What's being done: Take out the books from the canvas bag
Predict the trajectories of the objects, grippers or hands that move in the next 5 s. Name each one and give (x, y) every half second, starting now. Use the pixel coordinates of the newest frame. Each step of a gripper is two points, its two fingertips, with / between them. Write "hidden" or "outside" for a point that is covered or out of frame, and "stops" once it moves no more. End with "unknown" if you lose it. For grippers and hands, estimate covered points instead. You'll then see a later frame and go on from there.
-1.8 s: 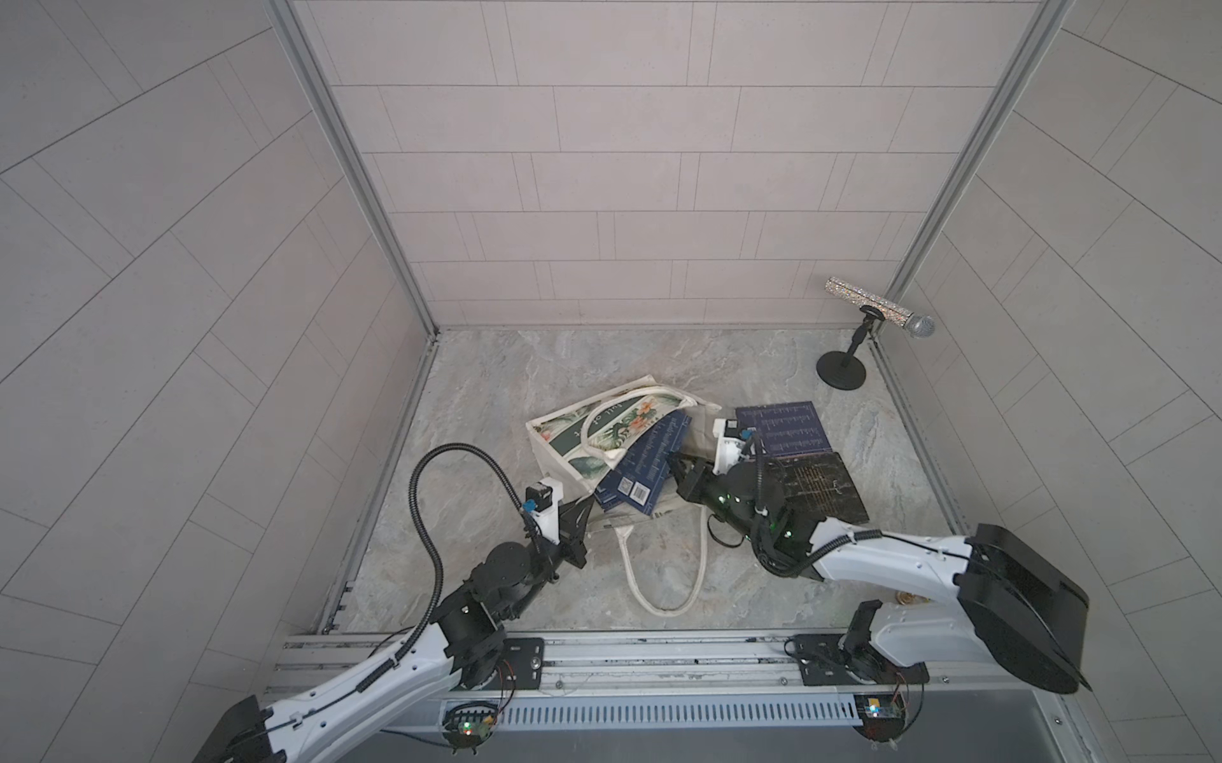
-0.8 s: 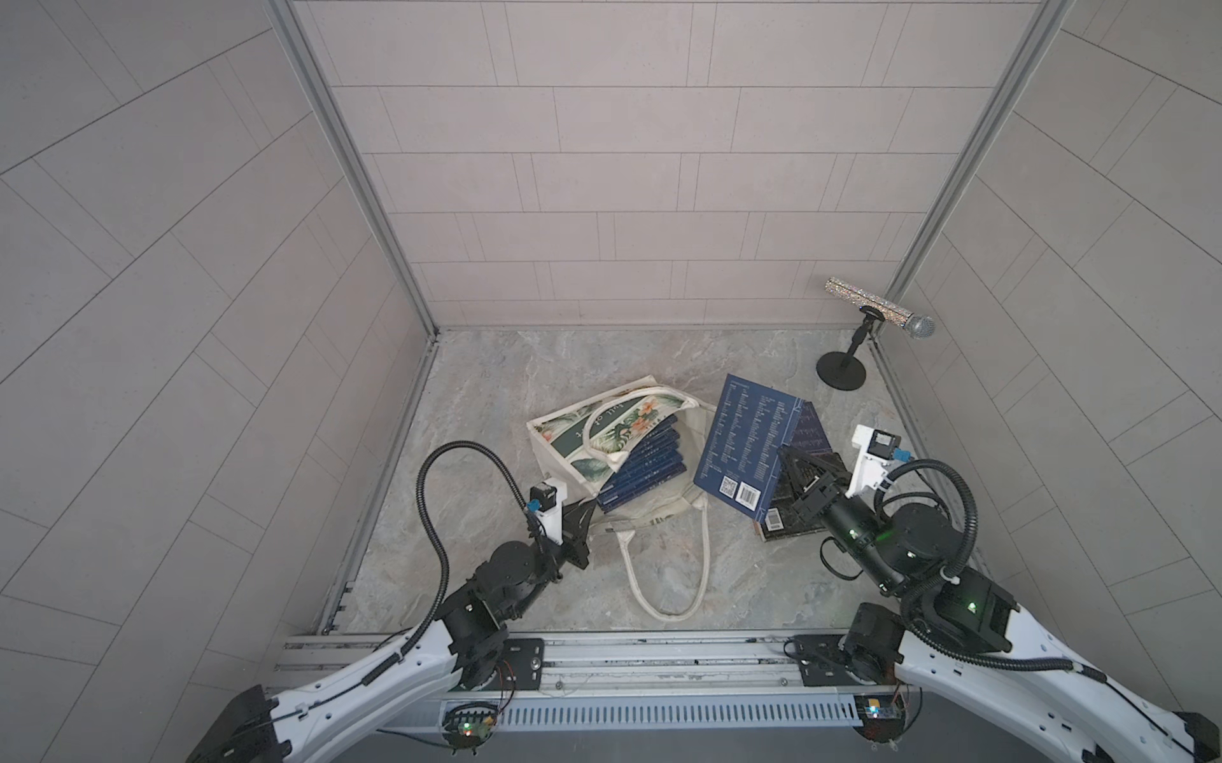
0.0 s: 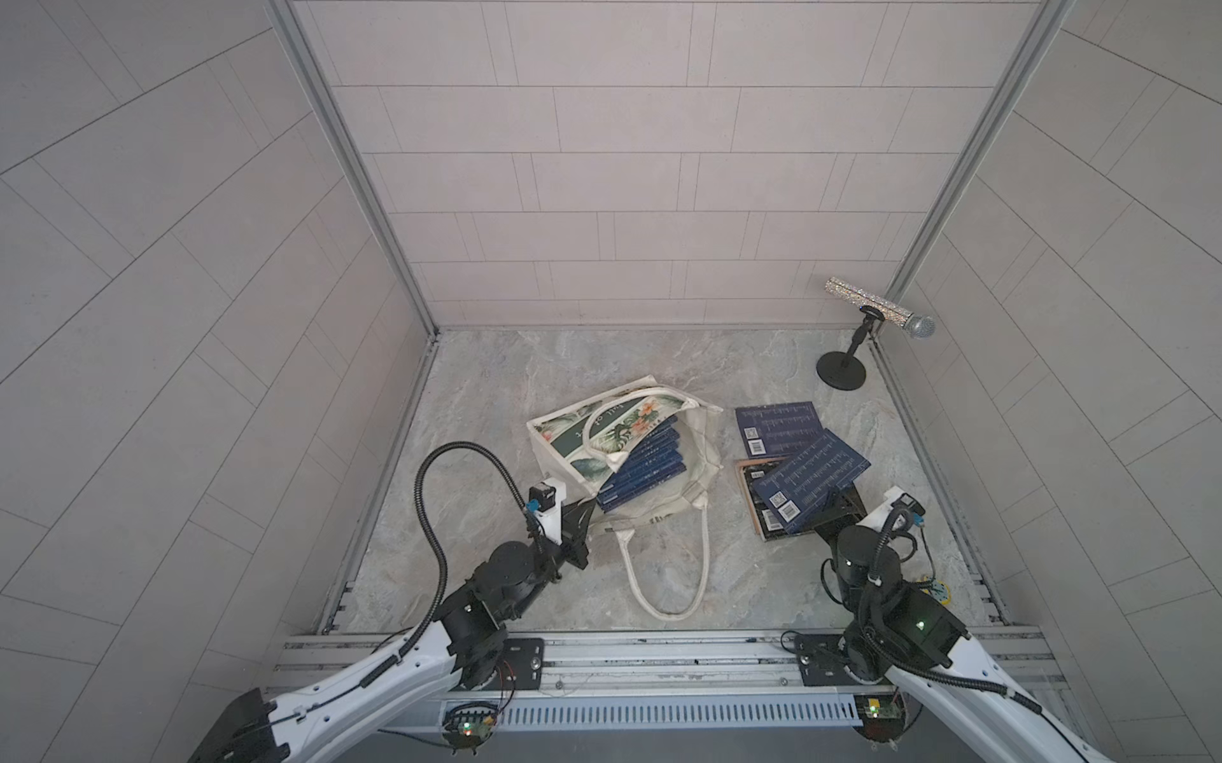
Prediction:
dark blue book: (632, 456) (631, 456) (629, 456) (624, 460) (622, 464) (624, 468) (626, 471) (626, 471) (625, 467) (637, 471) (656, 476)
right gripper: (836, 486)/(840, 492) (827, 498)/(834, 500) (827, 498)/(842, 494) (752, 484)/(757, 515) (667, 495)/(668, 532) (628, 490)/(628, 520) (633, 485)/(632, 509) (634, 483)/(632, 506) (635, 478)/(634, 498) (653, 474)/(652, 487) (676, 472)/(676, 481)

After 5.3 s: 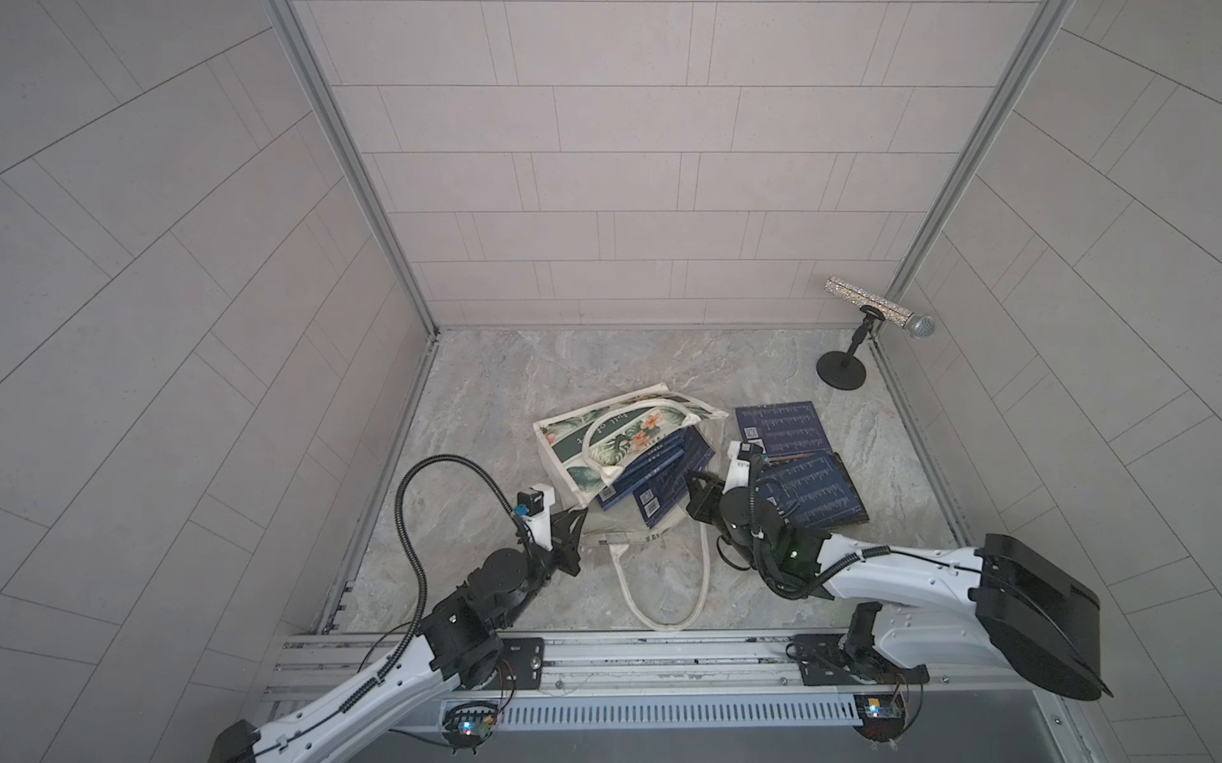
dark blue book: (670, 477) (669, 481) (667, 484) (673, 487) (690, 488) (763, 418) (798, 404) (784, 418) stops
right gripper: (689, 473)/(689, 483) (688, 478)/(688, 488) (686, 483)/(686, 493) (692, 485)/(693, 495) (707, 483)/(711, 491) (777, 426)/(780, 435) (811, 402)/(811, 412) (800, 417)/(800, 427) (800, 427)/(800, 437) stops

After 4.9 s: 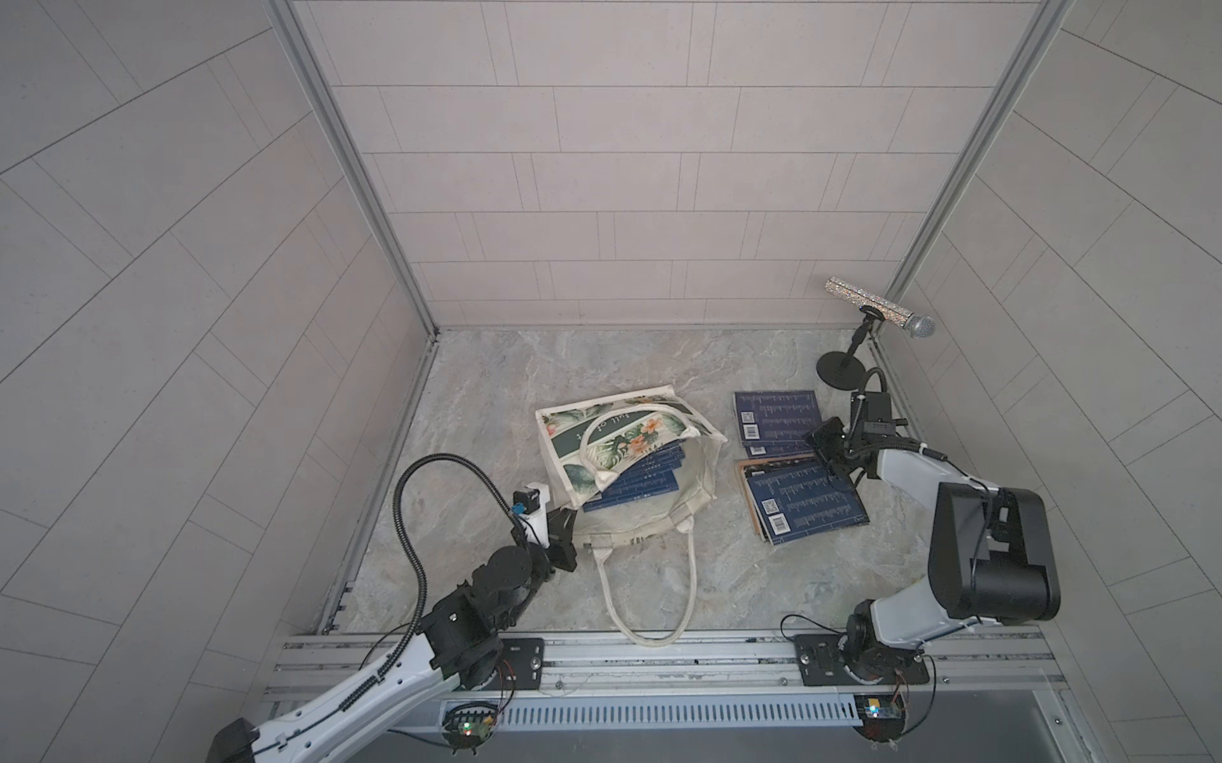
dark blue book: (630, 465) (630, 465) (630, 465) (630, 466) (629, 467) (626, 467) (625, 468) (637, 473) (650, 477) (702, 463) (778, 434)
right gripper: (812, 425)/(808, 441) (785, 414)/(783, 433) (685, 494)/(695, 530) (656, 489)/(659, 521) (633, 483)/(631, 511) (640, 475)/(637, 498) (647, 470)/(644, 488) (657, 475)/(656, 488) (666, 479)/(667, 488) (716, 469)/(718, 477) (789, 445)/(789, 454)

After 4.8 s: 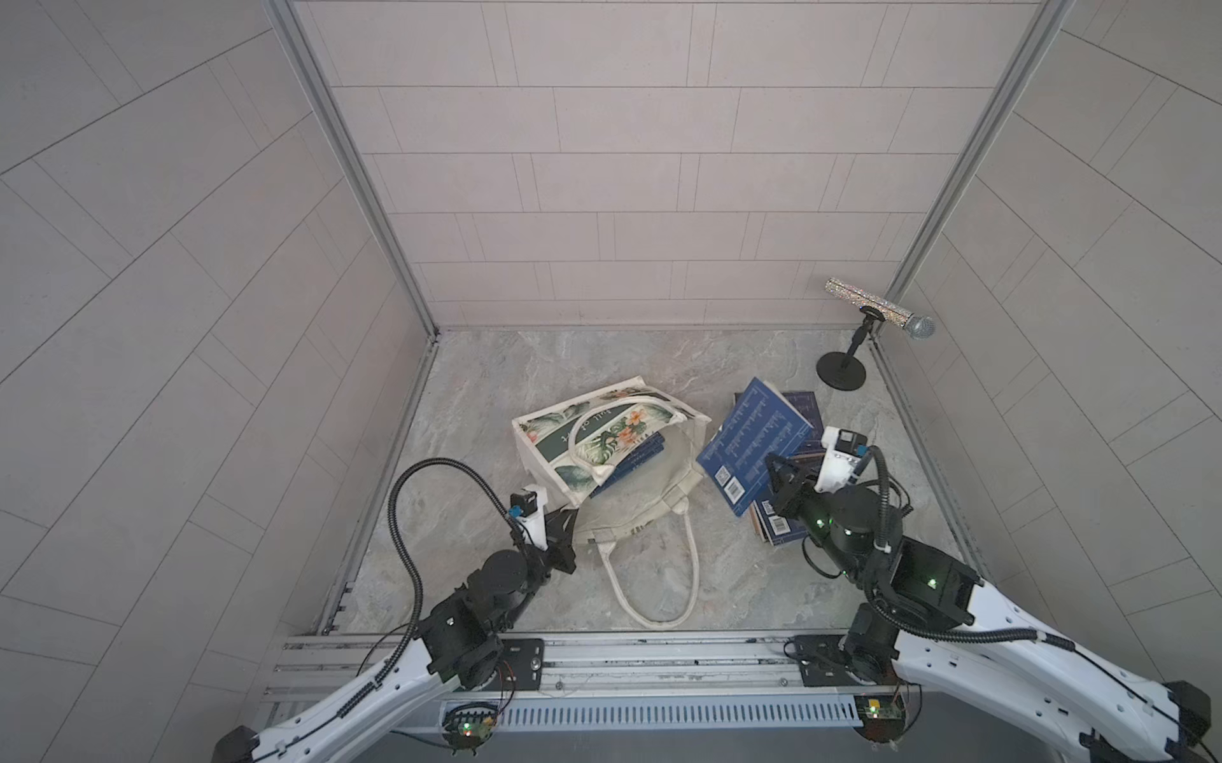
dark blue book: (754, 446) (804, 418) (796, 409) (787, 408) (783, 423) stops
right gripper: (768, 456)/(769, 465) (813, 429)/(811, 438) (805, 420)/(804, 429) (797, 418)/(797, 428) (795, 430)/(794, 445) (798, 426)/(797, 449) (785, 429)/(785, 457) (720, 458)/(718, 489) (645, 482)/(652, 519) (632, 468)/(633, 499) (619, 453)/(615, 480)

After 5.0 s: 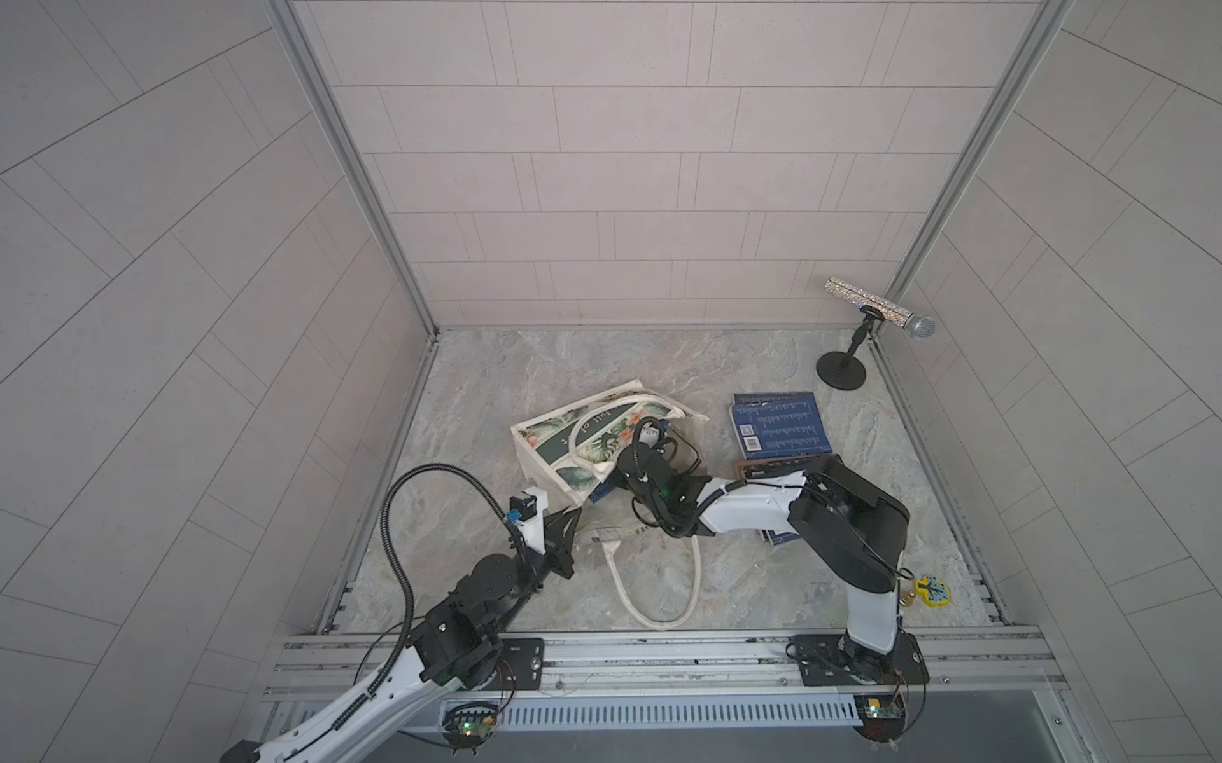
floral canvas bag: (613, 462) (607, 458) (600, 454) (605, 456) (617, 464) (638, 471) (617, 464) (636, 479) stops
dark blue book: (613, 456) (607, 454) (602, 453) (607, 456) (619, 462) (638, 467) (617, 460) (642, 486) (743, 440) (820, 404) (792, 420)
right gripper: (619, 454)/(615, 481) (618, 445)/(614, 470) (617, 436)/(613, 458) (625, 435)/(622, 452) (640, 439)/(638, 448) (645, 439)/(647, 448) (622, 429)/(624, 439) (657, 460)/(661, 467) (760, 427)/(760, 436) (840, 402)/(838, 412) (815, 420)/(813, 429)

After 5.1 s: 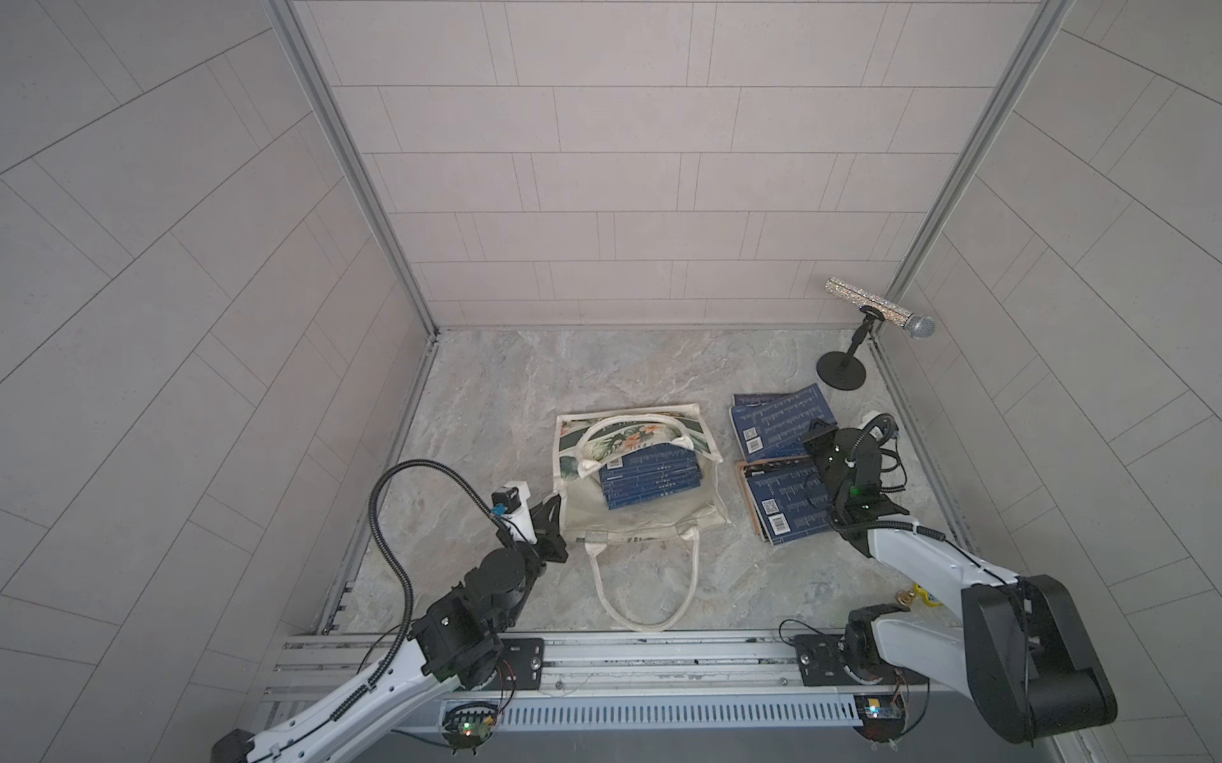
right gripper: (810, 423)/(808, 433) (804, 431)/(802, 443) (792, 434)/(789, 452) (780, 437)/(775, 462) (768, 441)/(762, 471) (703, 500)/(714, 551) (642, 498)/(651, 544) (637, 488)/(643, 529) (633, 479)/(635, 514) (624, 458)/(622, 486) (636, 455)/(634, 477)

